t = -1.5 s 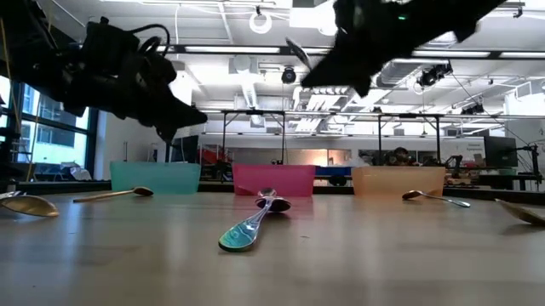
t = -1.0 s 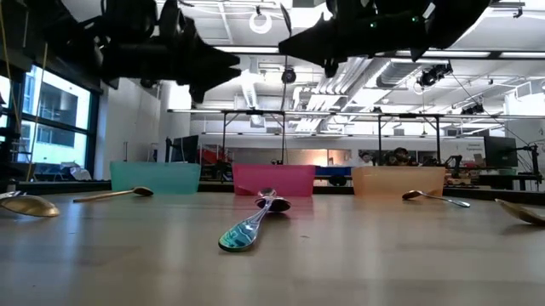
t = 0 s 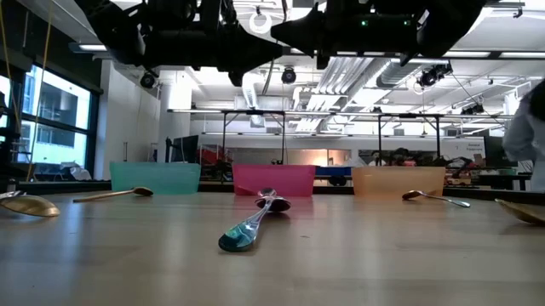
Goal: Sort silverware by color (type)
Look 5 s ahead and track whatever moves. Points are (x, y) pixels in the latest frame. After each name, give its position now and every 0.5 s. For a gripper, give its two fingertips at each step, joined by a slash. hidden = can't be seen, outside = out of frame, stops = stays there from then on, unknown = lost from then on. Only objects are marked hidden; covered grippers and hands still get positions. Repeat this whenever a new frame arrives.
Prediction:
dark shiny metal spoon: (276, 48) (241, 81) (206, 115) (175, 147) (164, 167) hidden hidden hidden hidden hidden hidden
robot's left gripper: (282, 51)/(281, 50) (278, 63)/(278, 62) (228, 115)/(228, 114) (166, 153)/(166, 153) (155, 169)/(156, 171) (163, 145)/(163, 145) (139, 149)/(139, 149) (37, 153)/(27, 150) outside outside outside
robot's right gripper: (272, 33)/(272, 33) (272, 31)/(275, 40) (277, 68)/(280, 71) (278, 73)/(279, 73) (278, 72)/(278, 72) (282, 89)/(282, 89) (290, 109)/(290, 109) stops

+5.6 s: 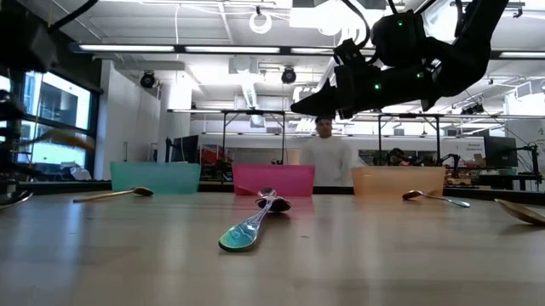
gold spoon: (41, 140) (140, 107) (198, 75) (212, 62) (216, 67) (227, 70) (313, 96) (368, 143) hidden hidden hidden
robot's left gripper: outside (125, 128)/(125, 128) (202, 79)/(202, 79) (212, 74)/(212, 74) (214, 79)/(214, 79) (215, 85)/(214, 80) (214, 97)/(214, 97) (212, 105)/(212, 105) (211, 111)/(211, 111) stops
robot's right gripper: (291, 110)/(291, 110) (291, 109)/(291, 109) (270, 81)/(270, 81) (216, 42)/(221, 57) (202, 57)/(202, 58) (214, 65)/(214, 65) (302, 96)/(302, 96) (368, 145)/(368, 145) (387, 176)/(387, 176) (394, 180)/(394, 180) (398, 175)/(397, 174)

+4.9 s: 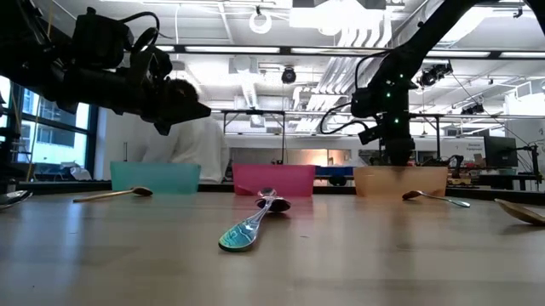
silver spoon with gray handle: (268, 195) (268, 195) (268, 195) (268, 195) (268, 195) (268, 195) (268, 195) (268, 195) (268, 195) (273, 196) (304, 197)
robot's left gripper: (211, 113)/(211, 113) (211, 113)/(211, 113) (208, 124)/(208, 124) (207, 128)/(207, 128) (206, 132)/(206, 132) (202, 141)/(202, 141) (202, 138)/(202, 138) (198, 109)/(198, 109) (193, 112)/(193, 112) (187, 122)/(187, 122) (179, 127)/(179, 127)
robot's right gripper: (398, 180)/(398, 179) (362, 142)/(363, 142) (338, 130)/(338, 130) (342, 125)/(342, 125) (426, 145)/(429, 149) (414, 151)/(425, 156) (311, 147)/(315, 150) (259, 168)/(275, 174) (272, 201)/(283, 202) (280, 203)/(282, 203) (266, 135)/(266, 135)

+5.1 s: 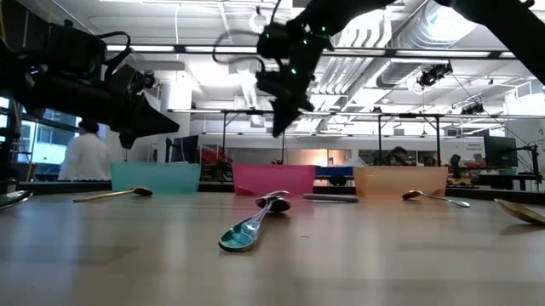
silver spoon with gray handle: (312, 197) (312, 197) (311, 197) (310, 197) (305, 189) (283, 182) (259, 188) (255, 193) stops
robot's left gripper: (179, 128)/(179, 128) (177, 134)/(177, 134) (176, 136)/(176, 136) (175, 139)/(175, 139) (175, 139)/(175, 139) (175, 139)/(175, 139) (175, 139)/(175, 139) (174, 141)/(174, 141) (172, 146)/(172, 146) stops
robot's right gripper: (274, 136)/(274, 136) (292, 164)/(294, 165) (302, 196)/(304, 195) (295, 201)/(295, 201) (295, 196)/(295, 196) (270, 145)/(270, 145) (269, 132)/(269, 132) (245, 144)/(247, 147) (248, 172)/(254, 173) (243, 192)/(249, 192) (257, 198)/(262, 197)

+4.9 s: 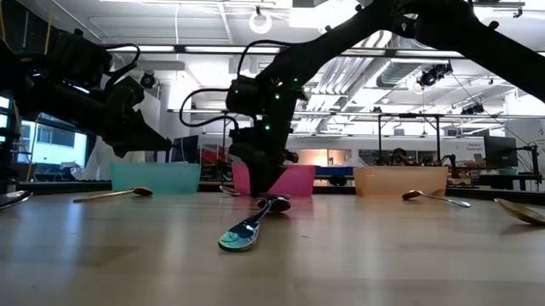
silver spoon with gray handle: (255, 193) (258, 196) (266, 197) (266, 197) (266, 191) (277, 164) (279, 147) hidden hidden hidden hidden
robot's left gripper: (172, 147)/(172, 147) (170, 150)/(170, 150) (170, 150)/(170, 150) (169, 152)/(169, 152) (169, 153)/(169, 153) (169, 153)/(169, 153) (169, 153)/(169, 153) (169, 153)/(169, 153) (169, 153)/(169, 153) (167, 156)/(167, 156) (161, 168)/(161, 168)
robot's right gripper: (255, 197)/(262, 196) (268, 200)/(268, 200) (270, 195)/(274, 195) (248, 201)/(253, 201) (255, 201)/(255, 201) (258, 155)/(258, 155) (271, 157)/(271, 157) (267, 165)/(268, 165) (257, 142)/(257, 142) (206, 133)/(206, 134) (243, 131)/(243, 131)

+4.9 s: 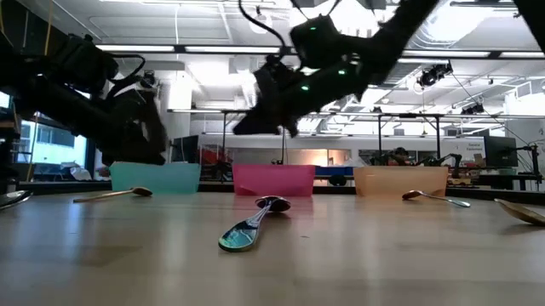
gold spoon: (116, 194) (116, 194) (123, 190) (131, 186) (147, 160) (170, 119) (193, 78) (203, 59) (205, 55) (206, 51) (208, 58)
robot's left gripper: (165, 162)/(165, 162) (136, 176)/(140, 175) (129, 194)/(137, 193) (140, 197)/(141, 197) (183, 136)/(183, 136) (207, 78)/(207, 78) (213, 50)/(213, 50) (214, 41)/(214, 41) (218, 31)/(218, 31) (218, 33)/(218, 32) (221, 43)/(220, 38)
robot's right gripper: (234, 131)/(234, 131) (264, 139)/(264, 139) (266, 139)/(266, 139) (266, 138)/(266, 138) (266, 138)/(266, 138) (253, 109)/(253, 111) (207, 59)/(212, 71) (205, 53)/(208, 59) (203, 47)/(207, 56) (204, 50)/(204, 51) (206, 55)/(206, 55)

